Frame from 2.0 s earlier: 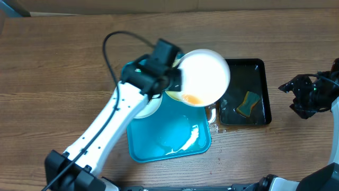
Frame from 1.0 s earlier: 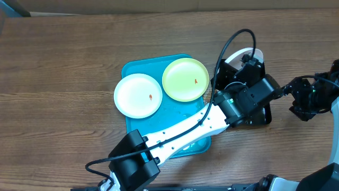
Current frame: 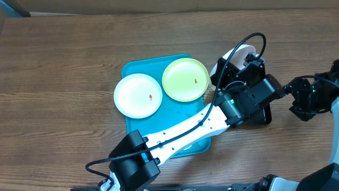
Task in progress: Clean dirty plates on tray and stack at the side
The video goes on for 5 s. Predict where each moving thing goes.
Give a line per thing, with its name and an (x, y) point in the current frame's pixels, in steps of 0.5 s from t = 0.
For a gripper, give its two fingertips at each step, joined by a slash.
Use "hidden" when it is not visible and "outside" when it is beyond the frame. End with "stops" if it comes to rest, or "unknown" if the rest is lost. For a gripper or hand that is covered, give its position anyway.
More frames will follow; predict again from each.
pale pink plate: (234, 68) (210, 83) (118, 85) (78, 96) (79, 104) stops
white plate: (138, 96) (138, 96) (138, 96) (138, 96) (138, 96) (139, 96) (142, 97) (140, 101) (140, 105) stops
robot's left gripper: (219, 61)/(219, 61) (186, 71)/(187, 71) (78, 85)/(78, 85) (54, 121)/(54, 121) (63, 108)/(69, 100) (103, 94)/(123, 92) (114, 99)/(119, 98) (115, 100)/(115, 100) (132, 115)/(132, 115) (121, 113)/(137, 111) (103, 105)/(122, 103)
robot's right gripper: (278, 91)/(290, 108) (278, 91)/(290, 108) (278, 91)/(290, 108) (278, 91)/(290, 108) (265, 90)/(279, 105) (247, 92)/(263, 103) (247, 93)/(263, 104) (247, 93)/(263, 104) (245, 95)/(257, 103) (245, 104)/(251, 108) (246, 107)/(252, 110)

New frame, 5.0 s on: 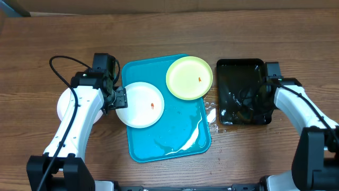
white plate: (140, 105) (140, 105) (149, 112) (152, 115) (155, 118) (157, 117) (158, 116) (159, 116) (161, 116) (161, 117) (160, 119)
green and yellow sponge: (247, 110) (245, 110) (246, 114) (245, 114) (244, 115) (205, 110) (169, 112) (167, 120) (184, 117) (202, 111) (227, 108)
robot's left gripper: (103, 105)/(122, 103) (113, 110)/(118, 110) (126, 116)/(126, 116) (130, 121)/(131, 121) (132, 121)/(132, 121) (133, 121)/(133, 121) (135, 118)/(135, 118) (135, 118)/(135, 118) (139, 118)/(139, 118) (137, 119)/(137, 119) (135, 122)/(135, 122)
robot's right gripper: (246, 107)/(252, 110) (248, 108)/(248, 108) (250, 107)/(251, 107) (245, 104)/(253, 108) (246, 113)/(247, 113) (217, 95)/(217, 95) (163, 118)/(163, 118) (176, 121)/(176, 121) (189, 115)/(189, 115) (212, 99)/(212, 99) (237, 96)/(241, 99)

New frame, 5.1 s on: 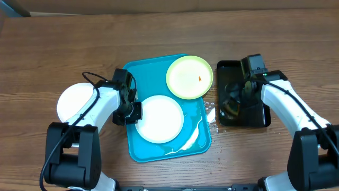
white plate: (159, 119) (156, 109) (198, 72) (211, 72) (223, 72) (231, 71) (232, 69) (232, 67) (231, 65) (202, 70) (120, 84)
green and yellow sponge: (232, 108) (238, 102) (238, 102) hidden hidden hidden hidden hidden hidden (238, 102) (238, 102)
robot's left gripper: (135, 121)/(135, 121) (132, 109)/(132, 109) (173, 69)/(173, 69) (207, 72)/(207, 72) (221, 65)/(221, 65) (219, 65)/(219, 65) (222, 62)/(222, 62) (225, 62)/(225, 62) (223, 61)/(223, 61) (200, 69)/(200, 69) (79, 92)/(79, 92)
robot's right gripper: (234, 98)/(242, 103) (248, 80)/(267, 94) (271, 86)/(287, 104) (270, 88)/(287, 106) (270, 89)/(287, 107) stops

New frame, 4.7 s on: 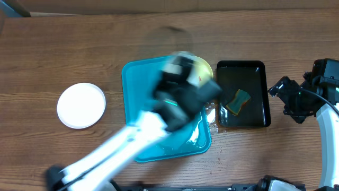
white plate: (183, 74) (78, 90) (80, 99) (81, 105) stops
yellow-green plate: (190, 77) (190, 77) (190, 77) (190, 77) (190, 77) (191, 81) (180, 96) (171, 110) (167, 119) stops
green and yellow sponge: (238, 102) (238, 102) (238, 102) (238, 102) (238, 102) (238, 102) (238, 102) (237, 103) (235, 106) (235, 107) (238, 112)
robot's left gripper: (153, 74)/(153, 74) (50, 107)/(50, 107) (53, 122)/(55, 120) (67, 100)/(77, 91) (155, 67)/(172, 70) (166, 79)/(168, 79) (160, 93)/(160, 93) (144, 113)/(144, 113) (142, 121)/(142, 121) stops
robot's right gripper: (269, 91)/(287, 109) (268, 91)/(285, 109) (268, 91)/(285, 109) (268, 91)/(285, 109) (267, 91)/(285, 109) (268, 90)/(285, 108) (265, 90)/(283, 107) (238, 94)/(252, 101) (240, 104)/(240, 105) (235, 98)/(249, 104) (241, 107)/(242, 107)

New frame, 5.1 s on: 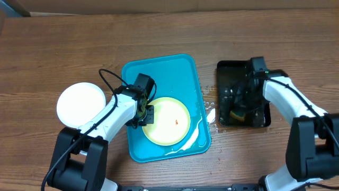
green and yellow sponge: (239, 112) (242, 113) (240, 113) (238, 112) (240, 114) (208, 118) (166, 122) (175, 122) (188, 118) (212, 107) (215, 99)
robot's right gripper: (240, 105)/(245, 107) (236, 115)/(243, 118) (234, 104)/(246, 109) (241, 103)/(250, 108) (245, 111)/(246, 111) (219, 94)/(219, 94) (166, 120)/(167, 120) (177, 115)/(177, 115) (193, 115)/(193, 115) (217, 97)/(217, 97) (224, 92)/(224, 92)

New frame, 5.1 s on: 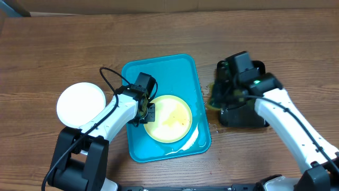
yellow-green plate: (168, 119) (168, 119) (168, 119) (168, 119) (173, 110) (178, 100) (187, 92) (194, 90) (191, 89) (193, 91) (199, 85)
green and yellow sponge: (214, 98) (206, 105) (198, 111) (190, 118) (208, 112) (226, 107) (240, 103) stops
robot's left gripper: (142, 118)/(143, 118) (142, 118)/(143, 118) (142, 118)/(143, 118) (144, 118)/(144, 118) (142, 118)/(143, 118) (145, 105)/(145, 105) (172, 73)/(172, 73) (209, 63)/(209, 63) (154, 78)/(171, 76) (173, 98)/(174, 97) (173, 83)/(173, 83)
robot's right gripper: (214, 95)/(214, 95) (172, 114)/(172, 114) (185, 115)/(185, 115) (202, 113)/(202, 113) (220, 93)/(220, 93) (240, 97)/(244, 99) (254, 93)/(264, 103) (266, 102)/(274, 114) stops

